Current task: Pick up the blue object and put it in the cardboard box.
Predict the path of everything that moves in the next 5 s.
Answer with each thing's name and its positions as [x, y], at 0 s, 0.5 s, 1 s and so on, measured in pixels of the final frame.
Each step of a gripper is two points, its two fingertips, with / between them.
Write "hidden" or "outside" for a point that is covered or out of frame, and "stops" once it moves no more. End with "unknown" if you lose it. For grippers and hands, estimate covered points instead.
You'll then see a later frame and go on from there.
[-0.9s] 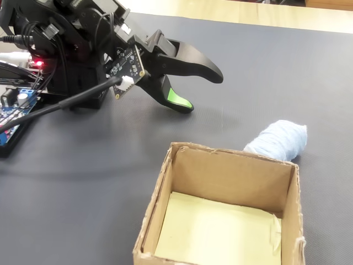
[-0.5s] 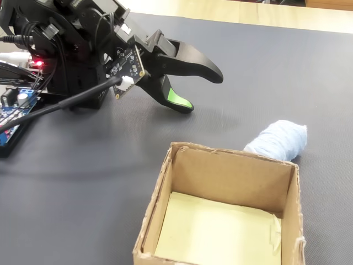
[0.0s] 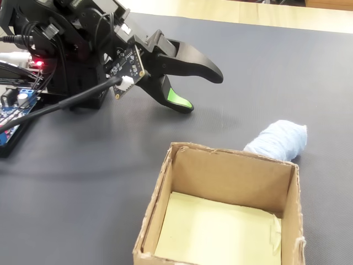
light blue yarn spool: [274, 145] [274, 145] [274, 145] [274, 145] [274, 145] [274, 145] [274, 145] [274, 145] [272, 145] [286, 111] [249, 119]
black robot gripper: [191, 110]/[221, 81] [191, 110]/[221, 81] [191, 110]/[221, 81] [192, 109]/[221, 81] [196, 107]/[223, 82] [228, 94]/[260, 74] [248, 117]/[287, 111] [261, 142]/[301, 147] [264, 141]/[295, 150] [269, 113]/[307, 106] [243, 123]/[270, 114]

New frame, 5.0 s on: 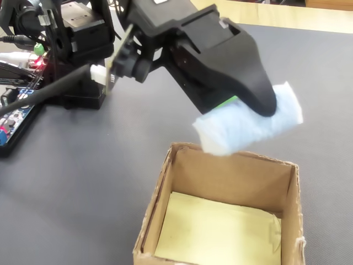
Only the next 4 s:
light blue yarn spool: [249, 119] [234, 141] [207, 215] stops
black robot gripper: [243, 123]/[270, 114] [229, 142]/[256, 134] [227, 153]/[248, 129] [234, 113]/[256, 77] [227, 92]/[249, 56] [204, 105]/[229, 75] [199, 107]/[226, 77] [194, 108]/[223, 80] [191, 109]/[221, 81]

